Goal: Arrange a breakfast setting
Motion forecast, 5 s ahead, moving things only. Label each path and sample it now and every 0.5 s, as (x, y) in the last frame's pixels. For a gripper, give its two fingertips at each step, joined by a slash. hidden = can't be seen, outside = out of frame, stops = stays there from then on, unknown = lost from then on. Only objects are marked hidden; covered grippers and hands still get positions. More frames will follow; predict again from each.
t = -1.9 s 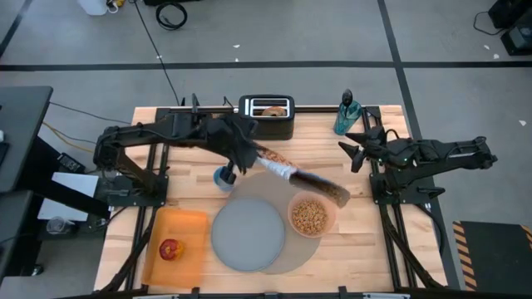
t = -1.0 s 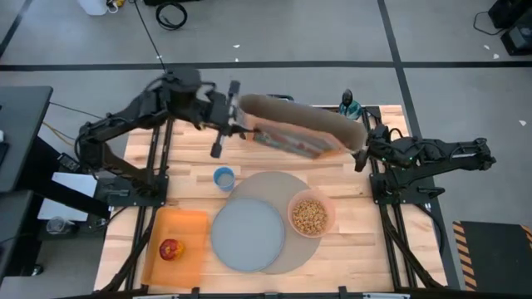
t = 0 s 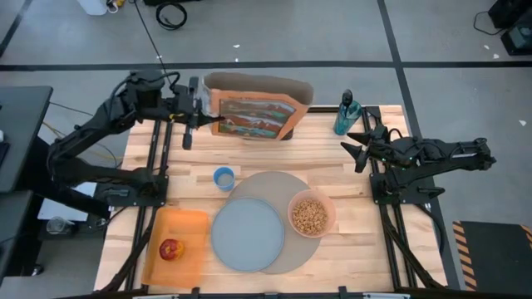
orange cereal box: (257, 106) (242, 112) (227, 117) (217, 113) (223, 117) (208, 111) (189, 102) (184, 97) (188, 103) (187, 107) (185, 108)
robot's left gripper: (225, 118)/(225, 118) (217, 127)/(217, 127) (207, 129)/(207, 129) (201, 130)/(201, 130) (203, 133)/(203, 133) (204, 132)/(204, 132) (184, 125)/(184, 125) (183, 123)/(183, 123) (184, 129)/(184, 129) (182, 132)/(182, 132) (183, 133)/(183, 133)
robot's right gripper: (341, 143)/(347, 135) (337, 147)/(343, 139) (337, 147)/(342, 139) (337, 148)/(342, 139) (334, 150)/(339, 141) stops

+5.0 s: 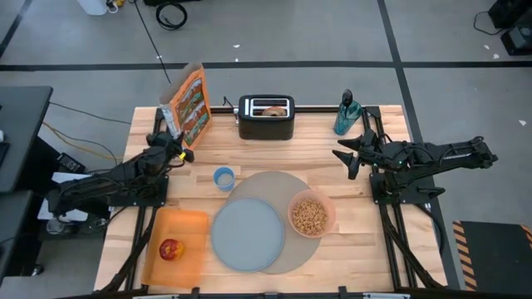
robot's left gripper: (183, 133)/(183, 133) (185, 137)/(185, 137) (183, 138)/(189, 140) (181, 131)/(189, 135) (176, 119)/(186, 124) (176, 123)/(185, 128) (169, 114)/(184, 120) (171, 108)/(186, 115) (181, 111)/(194, 125) (210, 166)/(210, 184) (213, 162)/(215, 178)
robot's right gripper: (332, 151)/(338, 142) (332, 151)/(337, 141) (332, 151)/(337, 141) (332, 152)/(337, 143) (331, 151)/(336, 141) (331, 151)/(336, 141) (331, 151)/(336, 141) (331, 151)/(336, 141) (331, 151)/(336, 141) (330, 147)/(335, 137) (314, 130)/(321, 120)

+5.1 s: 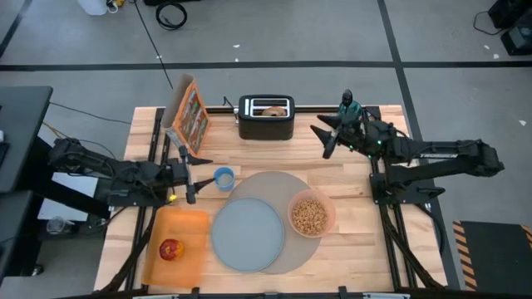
robot's right gripper: (310, 125)/(317, 116) (286, 112)/(294, 105) (266, 102)/(274, 95) (252, 95)/(261, 89) (251, 94)/(260, 91) (248, 97)/(257, 93) (246, 93)/(254, 88) (241, 85)/(249, 79) (242, 86)/(250, 80) (244, 92)/(253, 84) (266, 109)/(273, 100)

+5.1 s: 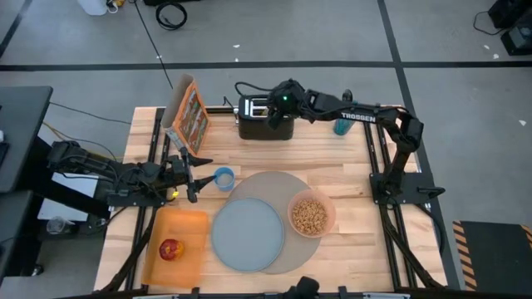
bagel half: (274, 114) (274, 114) (274, 114) (274, 114) (274, 114) (274, 114) (273, 113) (272, 113) (272, 111) (271, 107) (274, 99)
robot's right gripper: (267, 109)/(273, 100) (272, 112)/(276, 101) (274, 115)/(276, 104) (273, 114)/(275, 104) (274, 113)/(276, 107) (276, 112)/(277, 109) (276, 112)/(276, 109) (275, 111)/(275, 109) (274, 111)/(274, 109) (276, 101)/(277, 99) (283, 93)/(284, 91)

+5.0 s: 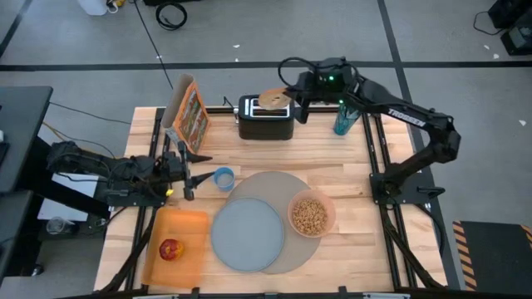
bagel half: (274, 99) (264, 117) (254, 134) (245, 149) (243, 149) (243, 150) (244, 164) (237, 189) (224, 213) (220, 227) (226, 229)
robot's left gripper: (213, 159)/(215, 172) (219, 148)/(222, 160) (230, 143)/(234, 154) (234, 146)/(237, 156) (235, 150)/(236, 153) (235, 150)/(236, 153) (236, 155)/(236, 157) (231, 192)/(230, 193) (214, 216)/(214, 218) (211, 222)/(211, 224) (219, 224)/(219, 226)
robot's right gripper: (283, 93)/(284, 91) (270, 120)/(270, 118) (256, 141)/(256, 138) (253, 143)/(253, 140) (252, 142)/(252, 139) (251, 145)/(251, 138) (259, 147)/(259, 133) (278, 150)/(279, 137) (283, 165)/(284, 152) (280, 169)/(281, 156) (280, 168)/(280, 155)

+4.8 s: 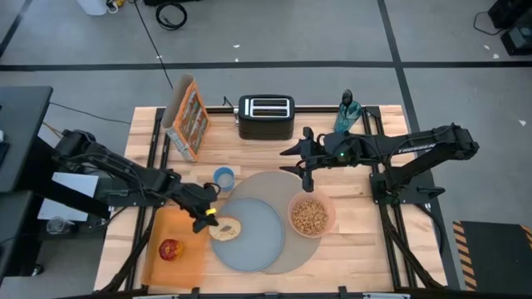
robot's left gripper: (217, 224)/(218, 225) (222, 226)/(222, 228) (221, 223)/(222, 229) (218, 210)/(219, 217) (224, 192)/(223, 202) (219, 175)/(218, 187) (215, 162)/(215, 175) stops
robot's right gripper: (280, 168)/(281, 155) (280, 168)/(280, 155) (280, 168)/(280, 155) (280, 168)/(280, 155) (278, 164)/(279, 150) (292, 154)/(295, 142) (294, 138)/(298, 127) (293, 126)/(299, 117) (286, 123)/(293, 116) stops

